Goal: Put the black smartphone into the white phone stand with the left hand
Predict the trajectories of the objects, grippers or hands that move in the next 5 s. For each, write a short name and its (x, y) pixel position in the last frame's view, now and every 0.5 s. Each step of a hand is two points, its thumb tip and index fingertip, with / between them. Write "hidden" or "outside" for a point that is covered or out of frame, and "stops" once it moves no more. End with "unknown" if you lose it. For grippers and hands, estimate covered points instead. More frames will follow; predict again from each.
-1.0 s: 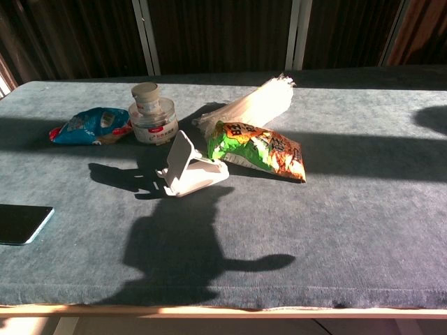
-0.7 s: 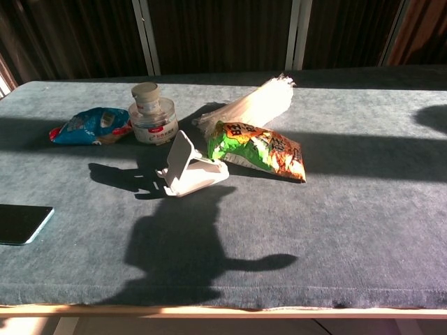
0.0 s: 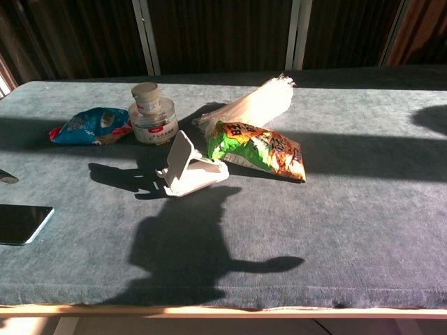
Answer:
black smartphone: (6, 224) (6, 224) (6, 224) (6, 224) (7, 224) (10, 221) (12, 208) (15, 179) (40, 133) (106, 124) (146, 120)
left robot hand: (0, 227)/(17, 181) (0, 241)/(24, 198) (0, 243)/(31, 197) (0, 243)/(32, 204) (0, 243)/(34, 206) (0, 241)/(39, 206) (3, 228)/(40, 193) (9, 195)/(34, 158) (41, 144)/(50, 109) (109, 137)/(110, 101) (150, 132)/(149, 97)

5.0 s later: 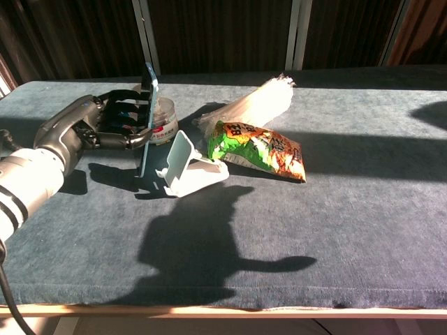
black smartphone: (146, 120) (175, 125) (184, 129) (184, 134) (185, 137) (186, 138) (187, 139) stops
left robot hand: (150, 132)/(149, 97) (183, 135)/(179, 103) (192, 138)/(187, 107) (191, 142)/(187, 113) (192, 145)/(189, 117) (194, 147)/(192, 119) (194, 148)/(193, 120) (194, 150)/(185, 115) (193, 149)/(180, 106) (182, 144)/(173, 92) outside

